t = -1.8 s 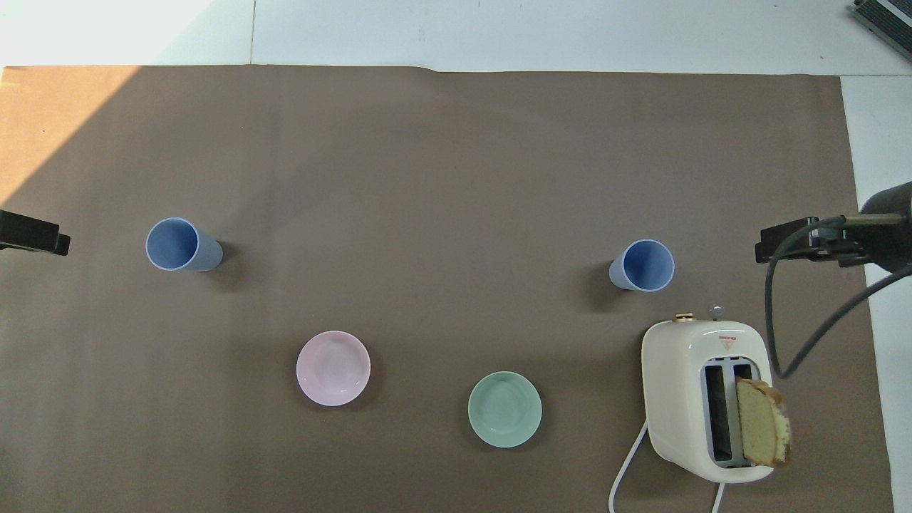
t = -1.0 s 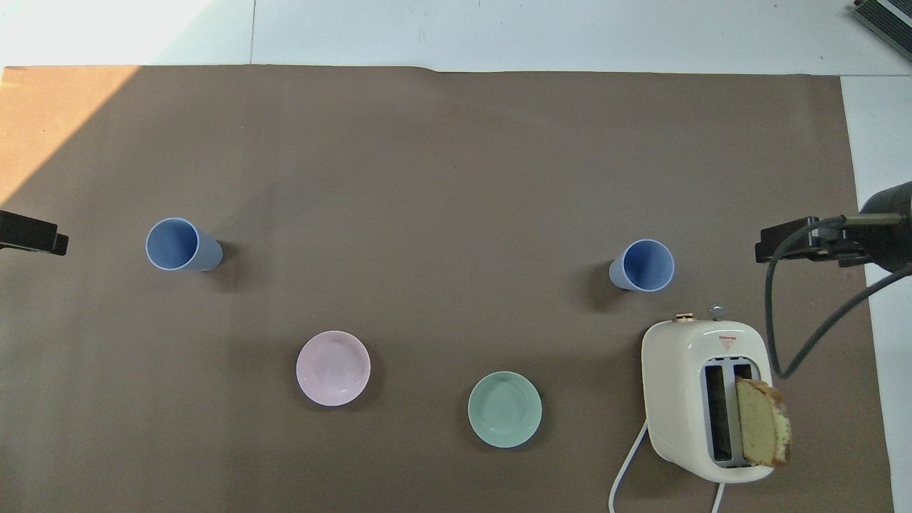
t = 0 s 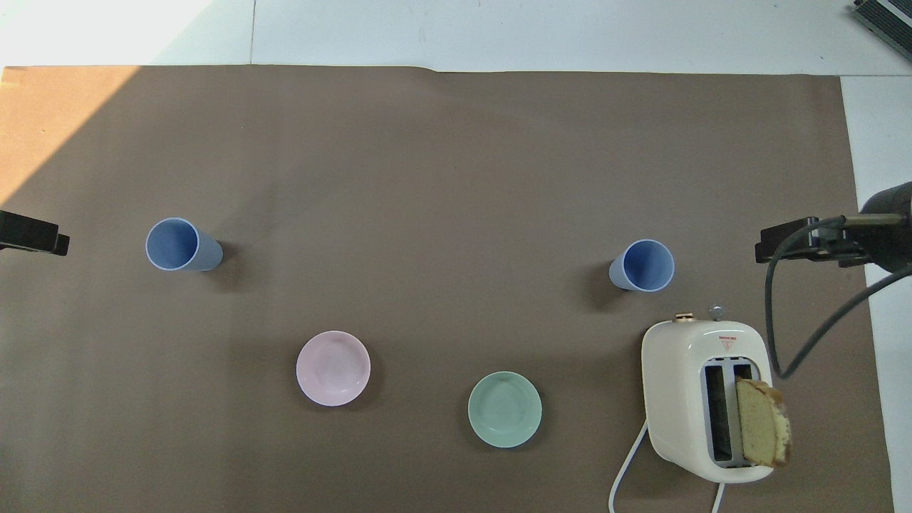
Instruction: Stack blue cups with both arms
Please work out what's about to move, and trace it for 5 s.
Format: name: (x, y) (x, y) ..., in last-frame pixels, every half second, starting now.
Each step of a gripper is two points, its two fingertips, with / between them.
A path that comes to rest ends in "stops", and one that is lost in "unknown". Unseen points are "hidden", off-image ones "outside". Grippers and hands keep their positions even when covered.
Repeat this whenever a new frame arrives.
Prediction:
blue cup: (182, 245) (182, 245) (182, 245) (182, 245) (182, 245) (202, 241) (293, 251) (389, 270) (426, 280) stops
robot's left gripper: (57, 243)/outside (64, 237)/outside (128, 228)/(61, 223) (156, 224)/(98, 222) (168, 233)/(137, 232) (163, 241)/(160, 241) (274, 243)/(271, 243) (385, 266)/(382, 266) (412, 271)/(390, 269) (338, 248)/(279, 248) (187, 223)/(118, 217)
robot's right gripper: (830, 262)/(754, 256) (830, 262)/(754, 256) (830, 262)/(754, 256) (830, 262)/(754, 256) (830, 262)/(754, 256) (830, 262)/(754, 256) (830, 262)/(754, 256) (830, 262)/(754, 256) (830, 262)/(754, 256) (809, 254)/(737, 248) (730, 250)/(672, 245)

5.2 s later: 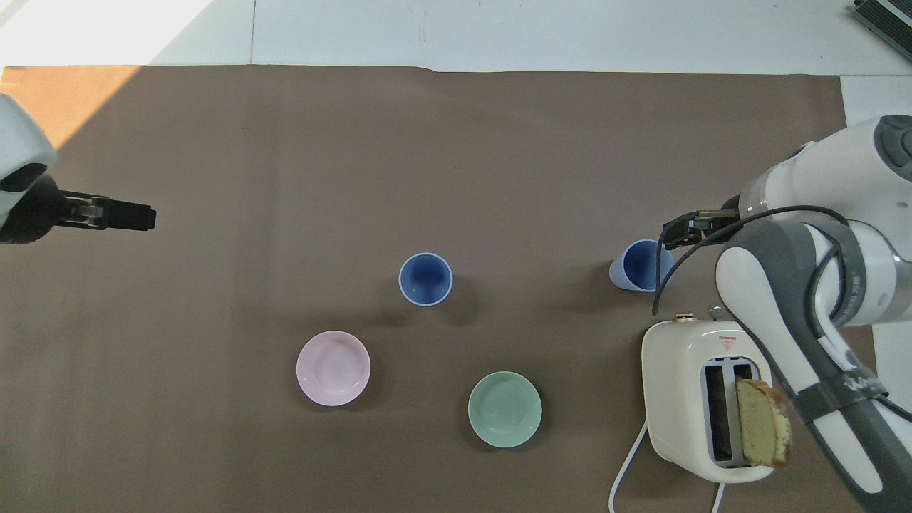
blue cup: (643, 266) (643, 266) (643, 266) (639, 264) (589, 257) (469, 254) (418, 251) (421, 253) (419, 260) (420, 271) (425, 276)
robot's left gripper: (120, 215)/(45, 206) (67, 214)/outside (70, 219)/outside (70, 228)/outside (73, 234)/outside (73, 235)/outside (72, 237)/outside (66, 237)/outside stops
robot's right gripper: (714, 253)/(660, 249) (703, 266)/(650, 262) (681, 268)/(649, 270) (654, 272)/(651, 272) (618, 256)/(615, 256) (490, 255)/(486, 255) (446, 249)/(443, 248) (449, 261)/(446, 260) (446, 269)/(443, 269) (447, 280)/(443, 280) (458, 277)/(421, 271)

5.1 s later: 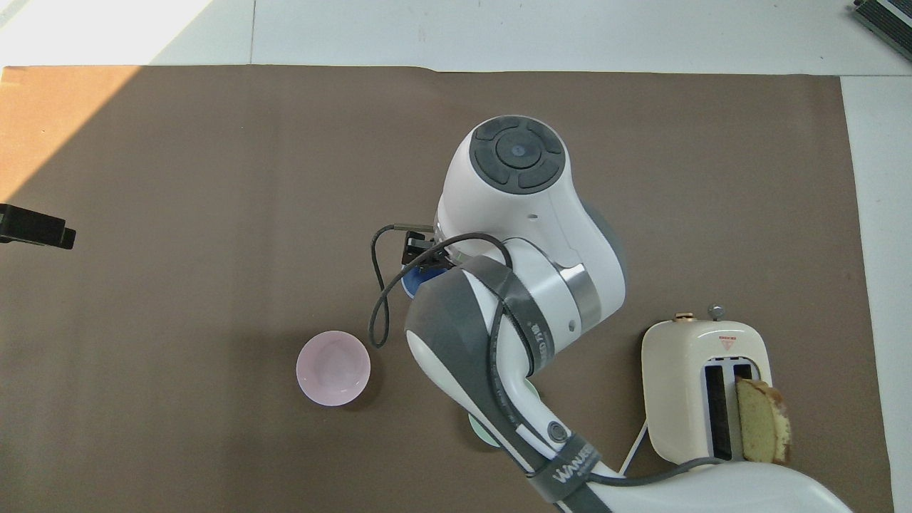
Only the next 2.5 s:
robot's right gripper: (475, 271)/(425, 263) (649, 223)/(576, 225) (806, 211)/(726, 217) (848, 221)/(769, 226) (838, 231)/(764, 232) (841, 229)/(767, 230)

